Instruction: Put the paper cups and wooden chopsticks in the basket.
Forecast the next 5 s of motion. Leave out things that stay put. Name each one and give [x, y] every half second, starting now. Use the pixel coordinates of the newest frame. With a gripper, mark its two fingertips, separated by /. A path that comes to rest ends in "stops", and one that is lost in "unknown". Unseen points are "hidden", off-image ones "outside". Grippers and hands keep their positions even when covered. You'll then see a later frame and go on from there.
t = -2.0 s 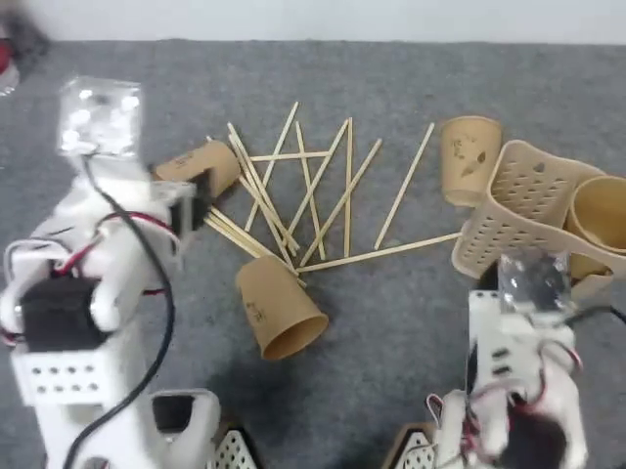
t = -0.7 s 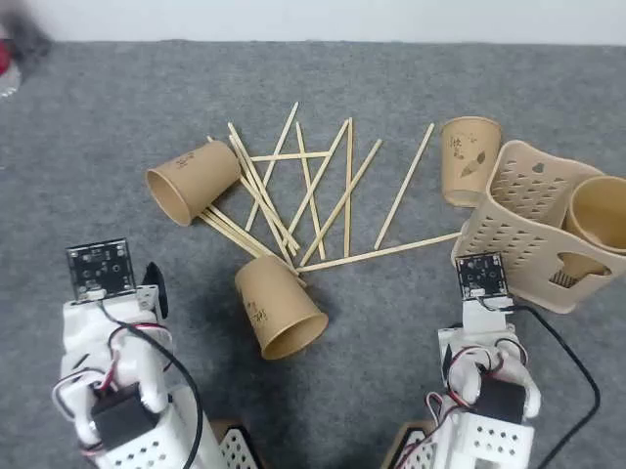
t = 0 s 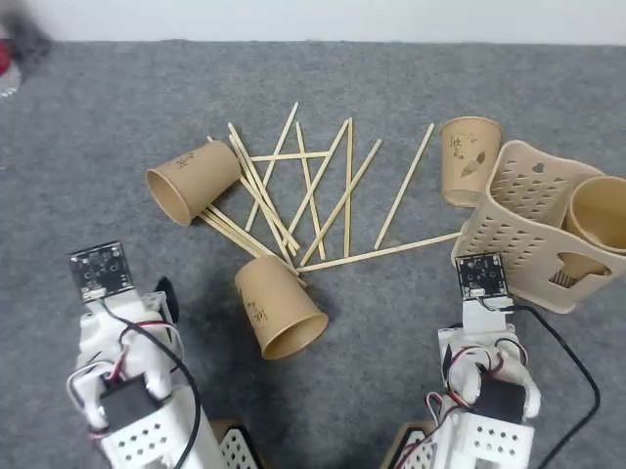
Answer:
brown paper cup: [280, 308] [280, 308] [259, 291] [239, 275] [196, 260] [172, 254] stops
left gripper: [150, 281]/[164, 277] [151, 281]/[165, 278] [150, 282]/[165, 277] [150, 282]/[164, 276] [150, 282]/[164, 276] [147, 271]/[161, 265] [147, 266]/[161, 261] stops
right gripper: [458, 323]/[472, 322] [458, 323]/[472, 322] [458, 323]/[472, 322] [458, 323]/[472, 322] [458, 323]/[472, 322] [450, 323]/[465, 321] [442, 311]/[457, 307] [449, 288]/[484, 268] [430, 277]/[475, 238] [404, 298]/[439, 254] [389, 335]/[412, 294]

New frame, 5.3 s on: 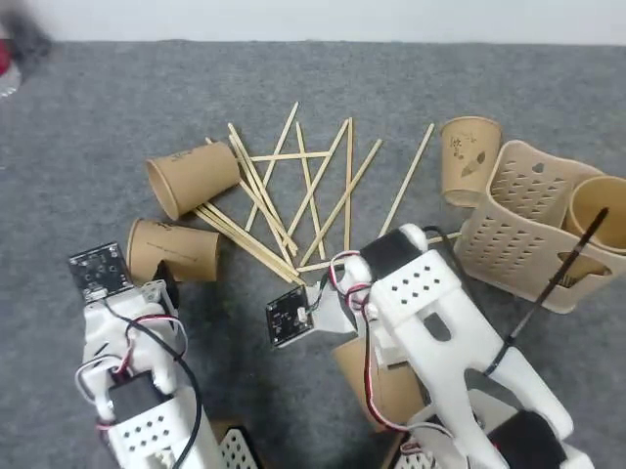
brown paper cup: [379, 377] [379, 377] [385, 347] [418, 233] [495, 236] [571, 238] hidden hidden [599, 221] stops
right gripper: [379, 358]/[395, 318] [378, 357]/[389, 324] [385, 326]/[389, 311] [428, 233]/[432, 218] [490, 238]/[498, 225] [552, 242]/[563, 232] [565, 232]/[582, 218] [544, 211]/[570, 191] [465, 151]/[497, 131] [465, 112]/[498, 105] [521, 132]/[553, 132]

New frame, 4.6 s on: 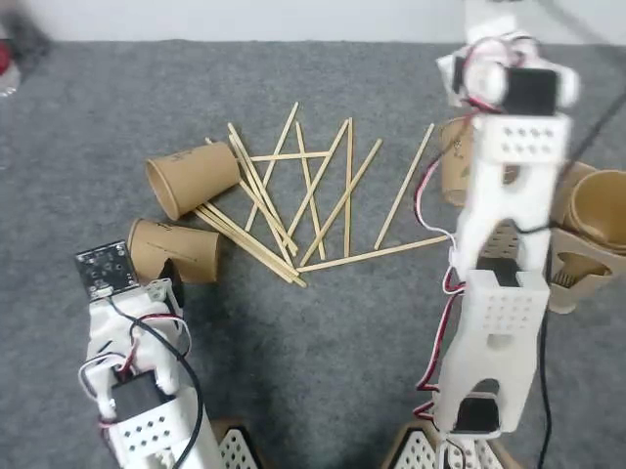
brown paper cup with leaf print: [471, 160] [471, 160] [471, 160] [471, 160] [471, 160] [471, 160] [471, 160] [474, 163] [487, 182] [483, 214] [468, 244]
beige plastic basket: [546, 227] [546, 227] [546, 227] [557, 232] [601, 248] [597, 246] [597, 246] [597, 246] [597, 246] [598, 247] [602, 251]
right gripper: [469, 106]/[503, 102] [521, 144]/[552, 142] [520, 192]/[546, 186] [527, 200]/[541, 199] [569, 211]/[583, 213] [540, 181]/[571, 176] [495, 157]/[522, 151] [463, 143]/[485, 137] [475, 168]/[490, 162] [467, 199]/[484, 188] [459, 233]/[483, 216]

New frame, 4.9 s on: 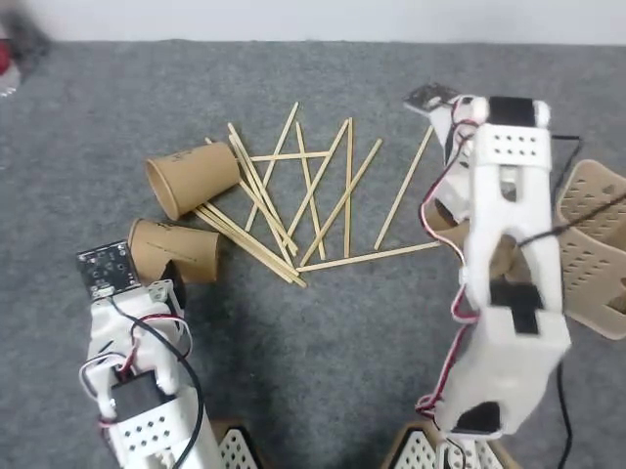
brown paper cup with leaf print: [475, 239] [438, 265] [437, 269] [437, 270] [437, 271] [445, 304] [458, 320] [514, 245] hidden hidden hidden
right gripper: [458, 227]/[481, 211] [467, 256]/[491, 236] [440, 252]/[469, 230] [409, 260]/[437, 240] [415, 275]/[438, 254] [440, 280]/[460, 261] [462, 283]/[471, 274] [523, 229]/[536, 220] outside outside outside

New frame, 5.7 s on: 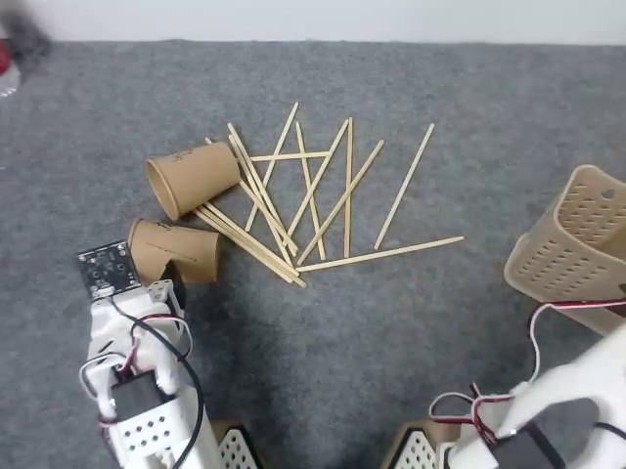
beige plastic basket: [601, 255] [601, 253] [602, 251] [600, 251] [596, 251] [592, 248] [585, 243] [572, 235] [558, 230] [544, 225] [536, 221]
right gripper: outside outside outside [571, 212]/[599, 210] [559, 208]/[579, 208] [552, 206]/[567, 205] [536, 209]/[551, 207] [523, 198]/[539, 194] [508, 193]/[528, 187] [492, 188]/[517, 180] [468, 200]/[492, 188]

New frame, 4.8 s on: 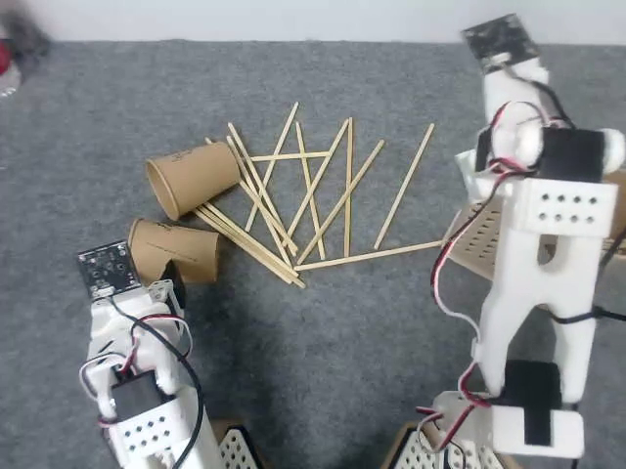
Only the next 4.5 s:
wooden chopstick: [377, 254] [377, 254] [377, 254] [376, 255] [376, 258] [376, 260] [376, 261] [372, 266] [366, 276] hidden
right gripper: [483, 186]/[511, 176] [446, 223]/[463, 205] [409, 260]/[416, 234] [392, 262]/[393, 240] [389, 265]/[389, 243] [377, 267]/[377, 247] [361, 270]/[359, 252] [347, 276]/[345, 262] [335, 284]/[333, 275] [390, 165]/[399, 157]

